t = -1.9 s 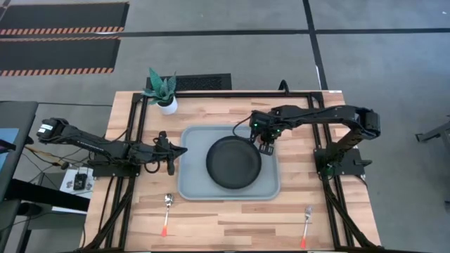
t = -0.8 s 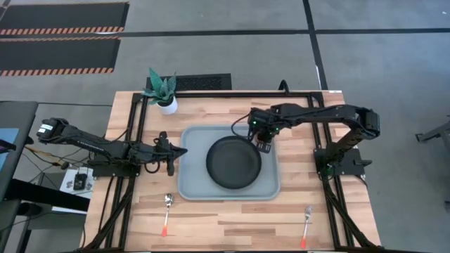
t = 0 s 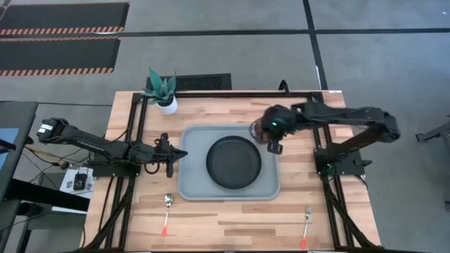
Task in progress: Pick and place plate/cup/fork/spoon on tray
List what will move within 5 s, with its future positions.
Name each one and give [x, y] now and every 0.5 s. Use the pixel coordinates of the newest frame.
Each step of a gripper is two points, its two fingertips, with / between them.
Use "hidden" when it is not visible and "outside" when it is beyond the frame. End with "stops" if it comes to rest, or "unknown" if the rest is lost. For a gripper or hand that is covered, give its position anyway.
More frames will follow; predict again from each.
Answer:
spoon with orange handle: [167, 214] [167, 214] [167, 214] [167, 214] [167, 214] [167, 214] [167, 214] [167, 214] [167, 213] [170, 207] [182, 187]
robot's left gripper: [188, 153]/[188, 153] [188, 158]/[188, 158] [184, 158]/[184, 158] [186, 169]/[186, 169] [176, 190]/[176, 190] [170, 214]/[172, 214] [163, 209]/[168, 210] [167, 211]/[172, 212] [168, 212]/[169, 213] [172, 207]/[172, 207] [185, 182]/[185, 182]
robot's right gripper: [266, 134]/[266, 133] [264, 145]/[264, 144] [259, 147]/[259, 147] [258, 145]/[258, 145] [257, 148]/[257, 147] stops

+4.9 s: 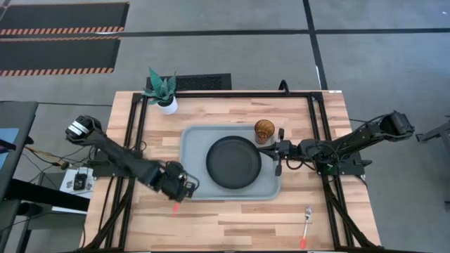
spoon with orange handle: [181, 190] [185, 174] [188, 159] stops
robot's left gripper: [182, 188]/[182, 188] [190, 162]/[190, 162] [192, 152]/[192, 152] [193, 151]/[193, 151] [189, 152]/[189, 152] stops

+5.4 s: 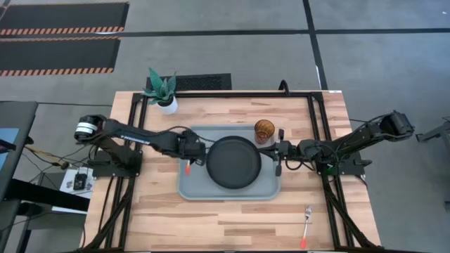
fork with orange handle: [306, 227] [306, 227] [306, 227] [306, 227] hidden hidden hidden hidden hidden [223, 213] [213, 215]
robot's left gripper: [193, 151]/[193, 151] [209, 161]/[209, 161] [198, 153]/[198, 154] [192, 150]/[192, 150] stops
robot's right gripper: [257, 150]/[257, 150] [260, 154]/[260, 154] [264, 167]/[264, 167] [276, 213]/[277, 213] [301, 231]/[308, 229] [304, 225]/[311, 224] [300, 227]/[306, 226] [298, 227]/[299, 226] [272, 220]/[272, 220] [223, 212]/[223, 211] [212, 220]/[212, 220]

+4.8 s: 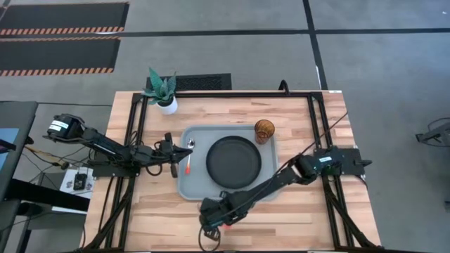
robot's left gripper: [193, 151]/[193, 151] [193, 151]/[193, 151] [193, 151]/[193, 151] [193, 151]/[193, 151] [193, 151]/[193, 151] [193, 154]/[193, 154] [194, 155]/[194, 155] [198, 162]/[198, 162] [201, 182]/[201, 182] [213, 207]/[213, 207] [217, 209]/[217, 209]
robot's right gripper: [213, 218]/[213, 217] [210, 220]/[211, 219] [209, 219]/[209, 217] [209, 222]/[210, 221] [206, 223]/[209, 218] [207, 208]/[207, 208] [204, 196]/[204, 196] [223, 177]/[223, 177] [238, 173]/[238, 173] [255, 163]/[255, 163] [260, 156]/[260, 155]

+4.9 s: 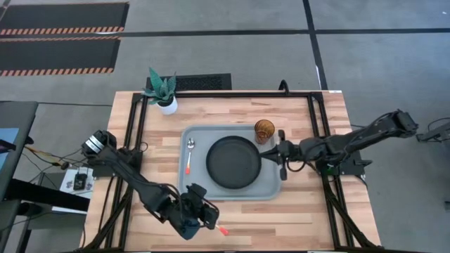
fork with orange handle: [212, 221] [212, 221] [212, 221] [212, 221] [212, 221] [212, 221] [212, 221] [212, 222] [217, 224] [221, 199] [225, 174]
robot's left gripper: [216, 209]/[216, 209] [219, 199]/[219, 199] [231, 206]/[231, 206] [215, 219]/[215, 219] [210, 219]/[214, 218] [207, 223]/[214, 220] [208, 220]/[212, 218] [209, 221]/[210, 221] [219, 224]/[219, 224] [225, 198]/[225, 198] [228, 171]/[229, 171]
robot's right gripper: [259, 156]/[259, 155] [261, 155]/[261, 155] [268, 149]/[268, 149] [276, 146]/[276, 145] stops

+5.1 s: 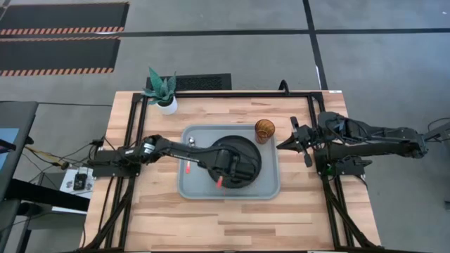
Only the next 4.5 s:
fork with orange handle: [226, 169] [224, 165] [227, 168] [222, 164] [217, 160] [210, 158] [204, 156] [199, 155] stops
robot's left gripper: [225, 166]/[225, 166] [225, 162]/[225, 162] [228, 163]/[228, 163] [228, 164]/[228, 164] [218, 157]/[218, 157] [201, 157]/[201, 157] [199, 155]/[199, 155] stops
robot's right gripper: [277, 148]/[277, 148] [277, 148]/[277, 148] [277, 140]/[276, 139] [278, 137]/[278, 137] [279, 133]/[279, 133] [279, 128]/[279, 128] [276, 123]/[276, 123] stops

